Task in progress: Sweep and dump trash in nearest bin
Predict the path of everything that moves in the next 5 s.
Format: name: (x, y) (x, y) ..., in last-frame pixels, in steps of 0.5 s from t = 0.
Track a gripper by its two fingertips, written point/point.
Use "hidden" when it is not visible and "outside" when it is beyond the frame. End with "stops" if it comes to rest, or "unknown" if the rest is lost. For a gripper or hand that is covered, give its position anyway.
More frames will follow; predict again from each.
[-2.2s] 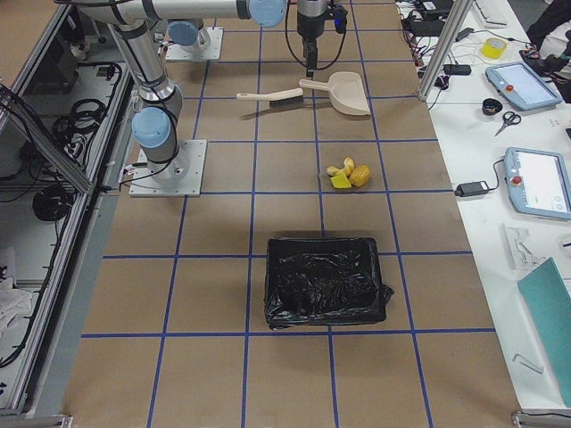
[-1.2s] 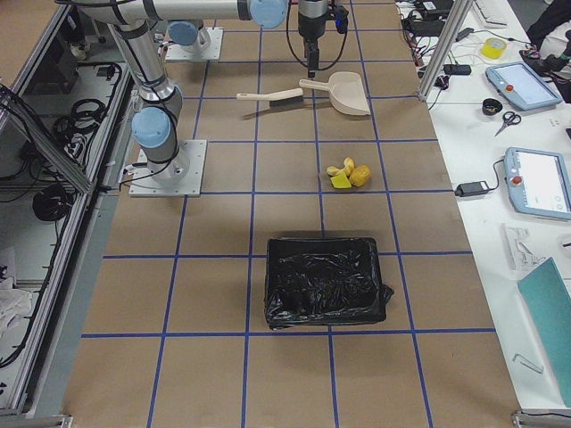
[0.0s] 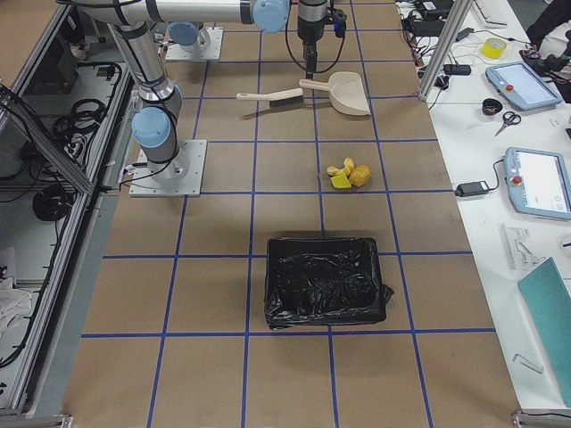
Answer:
beige dustpan: (344, 93) (344, 93) (344, 93) (344, 93) (344, 93) (344, 93) (344, 93) (344, 93) (344, 93) (344, 90) (356, 82)
robot's left gripper: outside outside (282, 6)/(280, 17) (268, 23)/(267, 35) (261, 39)/(260, 52) (256, 47)/(256, 60) (254, 58)/(254, 71) (253, 65)/(253, 79) (251, 70)/(253, 83) (251, 77)/(253, 90) (251, 82)/(255, 95)
robot's right gripper: (307, 59)/(309, 77) (323, 56)/(326, 74) (334, 62)/(338, 78) (326, 71)/(331, 85) (318, 80)/(323, 93) (314, 81)/(319, 94) (310, 82)/(315, 94) (307, 81)/(311, 92) (307, 82)/(310, 92) (306, 86)/(308, 91) (314, 79)/(316, 85)

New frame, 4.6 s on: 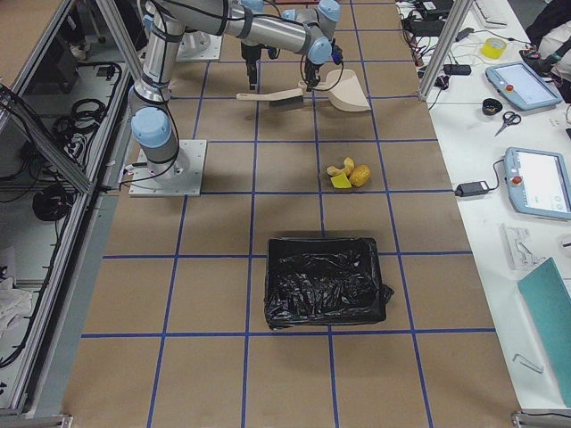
beige dustpan: (344, 90) (358, 81) (369, 83) (376, 105) (375, 141) (368, 168) (360, 195) (354, 211) (353, 209) (351, 207) (351, 204)
beige hand brush with black bristles: (275, 97) (275, 97) (275, 97) (275, 97) (281, 95) (295, 88) (310, 82) (321, 84) (325, 104) (329, 123) (334, 136)
robot's left gripper: (250, 78)/(253, 91) (252, 83)/(256, 95) (250, 89)/(255, 101) (245, 93)/(250, 105) (247, 98)/(249, 105) (251, 98)/(252, 102) (275, 87)/(277, 91) (294, 91)/(296, 94) (297, 107)/(297, 110) (302, 123)/(302, 126) (310, 133)/(311, 136)
robot's right gripper: (306, 86)/(308, 91) (316, 78)/(318, 83) (332, 87)/(336, 92) (337, 122)/(344, 128) (341, 157)/(350, 162) (347, 207)/(359, 211) (352, 234)/(363, 236) (345, 238)/(356, 240) (344, 237)/(355, 238) (344, 234)/(355, 236) (346, 229)/(356, 230)

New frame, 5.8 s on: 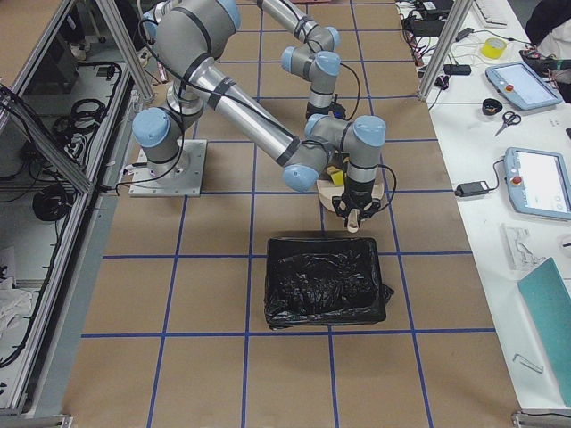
beige dustpan: (352, 199) (351, 198) (350, 197) (350, 195) (350, 194) (349, 192) (349, 189) (350, 186) (351, 184) (352, 181) (353, 177)
beige hand brush with black bristles: (344, 155) (340, 163) (336, 172) (333, 170) (332, 158) (329, 150) (325, 147) (325, 149) (326, 151) (328, 149) (339, 115)
yellow sponge wedge: (340, 179) (337, 184) (334, 188) (334, 189) (336, 188) (336, 187) (336, 185) (337, 185) (338, 184) (338, 183) (339, 179)
orange-brown bread roll: hidden hidden (369, 189) (369, 188) (369, 187) (369, 186) (370, 184) (370, 183) (371, 182) (372, 180) (373, 176)
pale curved croissant: (343, 168) (342, 174) (341, 181) (339, 182) (335, 177) (333, 174) stops
robot's left gripper: (311, 148)/(312, 152) (309, 158)/(310, 162) (305, 167)/(305, 170) (297, 170)/(297, 173) (299, 157)/(301, 161) (296, 139)/(297, 143) (288, 148)/(291, 152) (285, 158)/(288, 162) (292, 166)/(295, 169) (291, 161)/(294, 164) (303, 121)/(305, 124)

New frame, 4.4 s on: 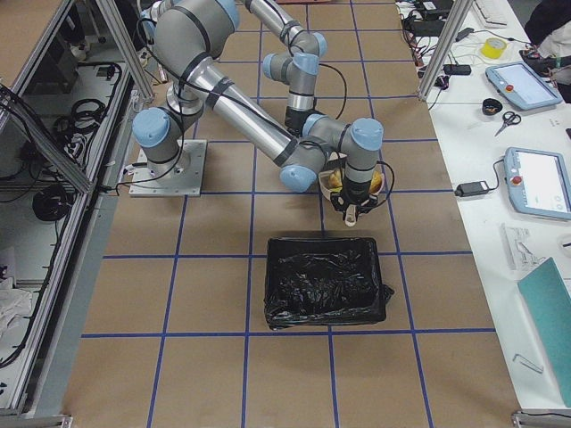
beige dustpan: (352, 182) (353, 178) (355, 173) (366, 161) (367, 164) (355, 189) (341, 220) (324, 256) (315, 281) (311, 291) (308, 296)
beige hand brush with black bristles: (327, 153) (337, 120) (345, 88) (316, 79) (295, 75) (286, 81) (280, 86) (279, 88) stops
orange-brown bread roll: (372, 181) (373, 177) (374, 173) (382, 164) (382, 168) (372, 190) (359, 219) (343, 254) (335, 279) (333, 285) (330, 275)
robot's left gripper: (291, 163)/(294, 166) (300, 128)/(303, 132) (314, 82)/(316, 86) (287, 69)/(288, 73) (263, 70)/(263, 75) (255, 77)/(254, 81) (253, 78)/(252, 82) (253, 79)/(252, 83) (254, 76)/(253, 83) (277, 57)/(275, 70) (304, 19)/(303, 32)
robot's right gripper: (344, 219)/(354, 220) (344, 216)/(354, 217) (341, 213)/(351, 214) (344, 201)/(354, 204) (344, 204)/(355, 207) (333, 231)/(346, 233) (312, 275)/(326, 277) (296, 317)/(311, 319) (297, 340)/(312, 342) (294, 344)/(309, 345) (296, 346)/(312, 347)

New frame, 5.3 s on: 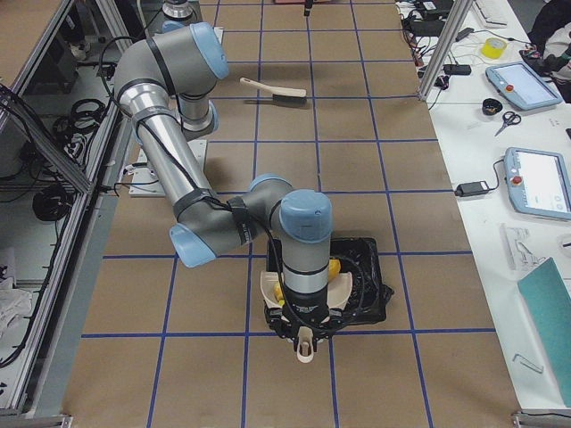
beige dustpan: (306, 299) (312, 300) (318, 301) (336, 281) (356, 255) (380, 219) (410, 157) (413, 125) (407, 103) (385, 99) (364, 95)
yellow sponge wedge: (285, 294) (296, 291) (306, 289) (309, 289) stops
pale curved croissant: (288, 285) (289, 276) (290, 266) (292, 265) (295, 267) stops
robot's left gripper: (307, 6)/(306, 18) outside outside stops
robot's right gripper: (297, 350)/(313, 350) (299, 342)/(316, 343) (312, 338)/(329, 339) (315, 330)/(333, 331) (329, 310)/(346, 311) (365, 250)/(380, 251) (388, 182)/(401, 183) (384, 133)/(393, 137) (364, 108)/(369, 113) (340, 82)/(343, 88) (323, 78)/(324, 84)

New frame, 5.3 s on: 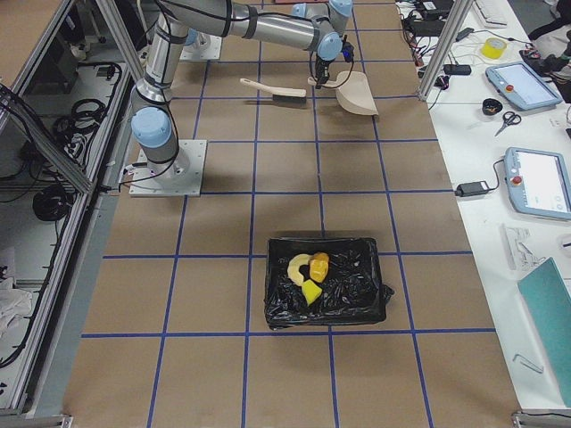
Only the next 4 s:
robot's right gripper: (316, 83)/(317, 88) (312, 85)/(313, 90) (311, 85)/(312, 90) (310, 85)/(311, 90) (310, 83)/(311, 89) (310, 82)/(312, 90) (311, 79)/(314, 89) (320, 76)/(325, 89) (330, 81)/(337, 97)

